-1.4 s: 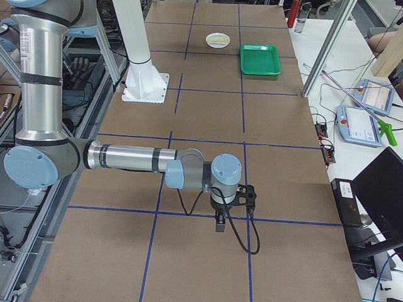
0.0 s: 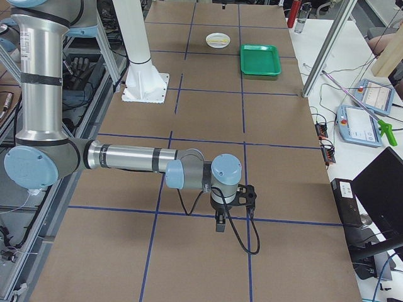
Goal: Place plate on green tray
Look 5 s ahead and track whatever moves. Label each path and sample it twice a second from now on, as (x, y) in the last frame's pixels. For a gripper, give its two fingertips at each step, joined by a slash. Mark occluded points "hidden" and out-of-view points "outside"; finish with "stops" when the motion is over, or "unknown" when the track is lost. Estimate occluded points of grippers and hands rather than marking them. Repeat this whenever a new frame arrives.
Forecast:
white plate with yellow utensil: (218, 40) (218, 40) (218, 40) (218, 41) (218, 42) (222, 44) (233, 48) (244, 51) (255, 54) (261, 57) (261, 60)
right gripper: (224, 9)/(224, 7) (221, 20)/(221, 18) (217, 32)/(218, 30) (217, 35)/(217, 34) (217, 36)/(217, 34) (221, 38)/(221, 36) (231, 42)/(230, 40) (240, 45)/(239, 43) (249, 47)/(247, 46) (255, 49)/(252, 47) (257, 47)/(251, 45)

